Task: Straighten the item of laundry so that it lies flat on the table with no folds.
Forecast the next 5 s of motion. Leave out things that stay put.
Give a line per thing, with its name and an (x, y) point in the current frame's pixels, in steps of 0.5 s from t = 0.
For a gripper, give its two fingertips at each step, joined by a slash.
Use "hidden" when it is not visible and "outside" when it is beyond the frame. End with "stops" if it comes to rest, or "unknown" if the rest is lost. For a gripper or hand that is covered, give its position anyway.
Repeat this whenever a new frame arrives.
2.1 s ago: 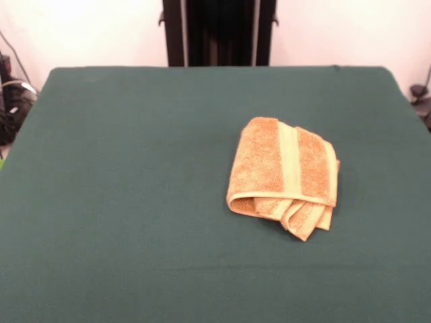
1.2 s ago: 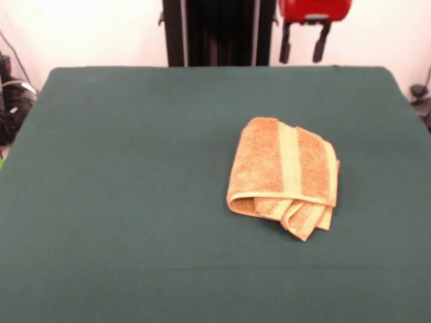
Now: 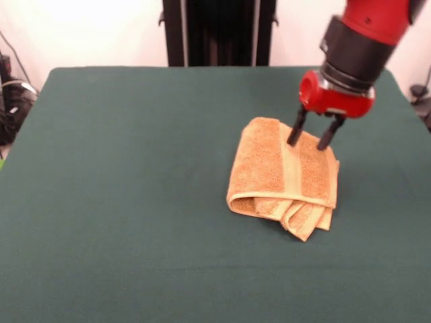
gripper: (320, 149)/(298, 145) (323, 170)/(302, 163) (320, 186)/(301, 176) (324, 187)/(305, 174) (329, 193)/(312, 180) (331, 194)/(314, 181) (334, 197)/(317, 184) (349, 201)/(330, 188) (373, 202)/(352, 190) (384, 206)/(362, 194) (370, 208)/(349, 196)

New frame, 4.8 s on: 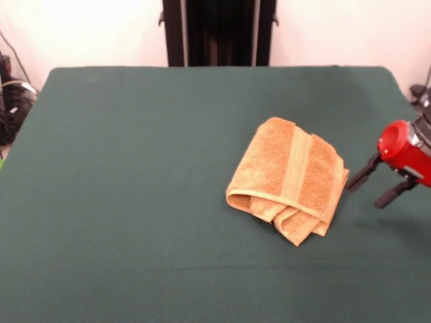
orange towel: (289, 179) (289, 179) (289, 179) (287, 179) (285, 178) (283, 178) (280, 177) stops
gripper: (379, 207)/(357, 195) (361, 208)/(341, 196) (345, 209)/(327, 197) (332, 208)/(315, 196) (324, 209)/(309, 196) (322, 208)/(307, 196) (320, 205)/(305, 192) (315, 187)/(300, 172) (303, 172)/(301, 170) (290, 165)/(290, 165) (288, 170)/(274, 152)

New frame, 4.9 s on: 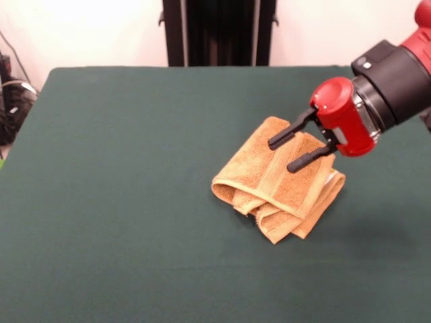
gripper: (288, 170)/(274, 152) (288, 171)/(274, 154) (299, 182)/(283, 166) (319, 201)/(301, 188) (324, 204)/(305, 192) (320, 206)/(301, 193) (319, 208)/(301, 196) (315, 211)/(298, 199) (307, 209)/(291, 197) (300, 206)/(290, 198) (294, 201)/(294, 201)

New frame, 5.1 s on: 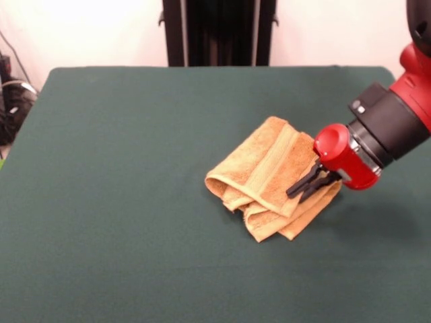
orange towel: (273, 179) (271, 179) (265, 182) (260, 178) (257, 171) (270, 168) (295, 165) (307, 163) (306, 156) (301, 150) (296, 143)
gripper: (294, 201)/(294, 201) (280, 187)/(280, 187) (232, 187)/(232, 187) (189, 171)/(189, 171) (185, 160)/(185, 160) (204, 151)/(204, 151) (249, 144)/(249, 144) (284, 138)/(284, 138) (259, 117)/(259, 117) (258, 96)/(258, 96) (263, 89)/(263, 89)

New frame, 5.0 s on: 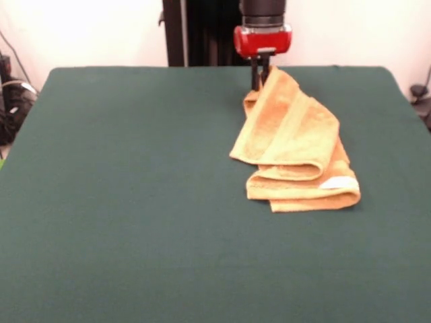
orange towel: (296, 143) (287, 124) (283, 119) stops
gripper: (263, 89)/(263, 89) (255, 81)/(255, 81) (249, 72)/(236, 73) (237, 60)/(221, 61) (239, 49)/(222, 51) (233, 61)/(214, 65) (250, 69)/(232, 75) (280, 68)/(263, 77) (299, 60)/(282, 71) (305, 63)/(289, 76) (307, 87)/(290, 99)

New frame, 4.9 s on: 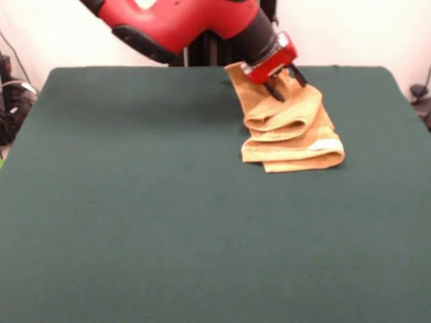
orange towel: (285, 118) (286, 117) (286, 117) (285, 118) (285, 117) (294, 114) (306, 113) (308, 112) (308, 112) (309, 104) (312, 101)
gripper: (305, 84)/(288, 96) (297, 97)/(290, 101) (293, 100)/(293, 100) (290, 98)/(290, 98) (289, 91)/(289, 91) (311, 95)/(311, 95) (328, 94)/(328, 94) (331, 93)/(331, 93) (331, 82)/(331, 82) (340, 45)/(340, 45) (348, 34)/(348, 34)

